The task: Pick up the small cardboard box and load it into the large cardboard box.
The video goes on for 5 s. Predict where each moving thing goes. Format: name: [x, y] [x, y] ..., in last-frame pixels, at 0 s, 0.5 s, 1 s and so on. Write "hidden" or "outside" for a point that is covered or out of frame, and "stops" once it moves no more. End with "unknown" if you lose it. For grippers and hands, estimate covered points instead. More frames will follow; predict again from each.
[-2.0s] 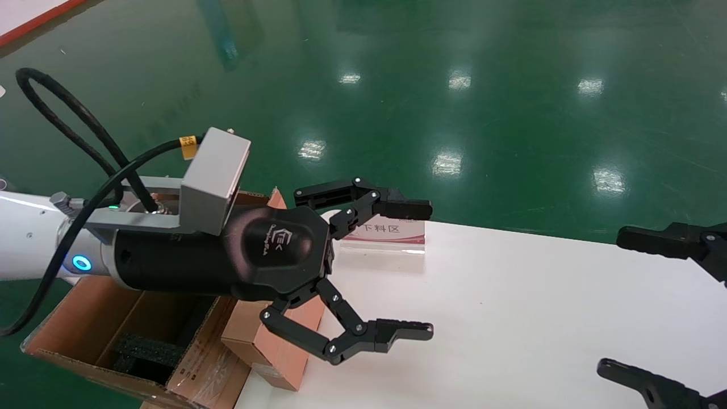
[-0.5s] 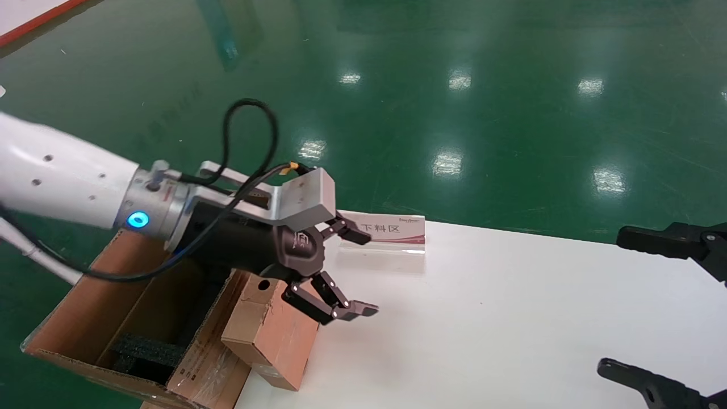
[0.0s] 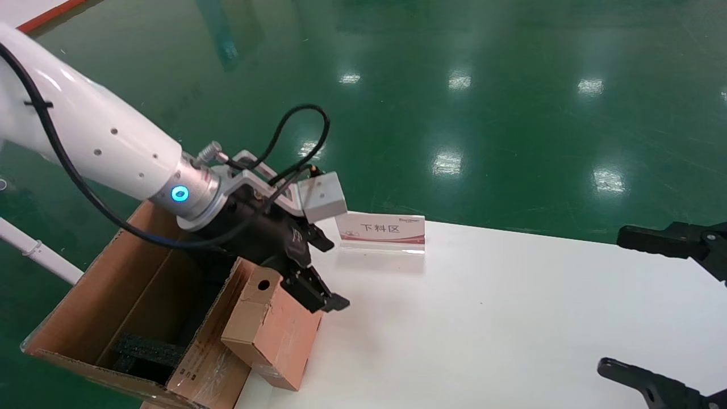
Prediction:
small cardboard box: [275, 314] [275, 314] [275, 314] [275, 314] [275, 314] [273, 314] [273, 314] [273, 314] [275, 316] [279, 314] [301, 213]
robot's left gripper: [342, 265] [305, 237] [281, 256] [266, 269] [268, 283] [270, 292] [269, 293] [270, 294] [272, 295] [274, 296] [287, 181]

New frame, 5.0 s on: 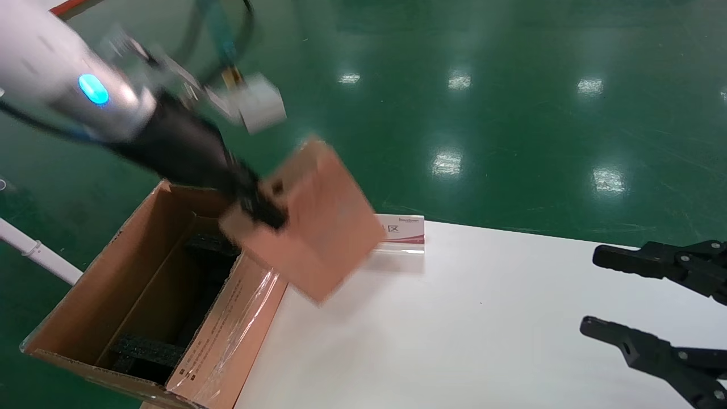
small cardboard box: [306, 220] [231, 111] [146, 165] [117, 232] [120, 264] [124, 270] [118, 265] [123, 264] [126, 268] [129, 273] [124, 278]
robot's left gripper: [288, 194] [201, 85] [124, 138] [111, 202] [118, 235] [121, 244] [116, 238] [122, 234] [124, 236] [129, 243] [122, 255]

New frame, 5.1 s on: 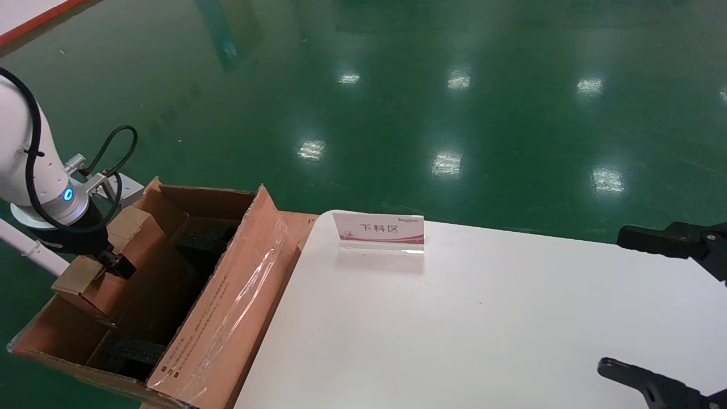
small cardboard box: [123, 279] [124, 278] [135, 291] [185, 309] stops
robot's left gripper: [121, 255] [121, 255] [119, 255] [134, 239] [198, 171] [229, 153] [289, 179] [355, 218] [402, 252] [404, 269] [390, 269]

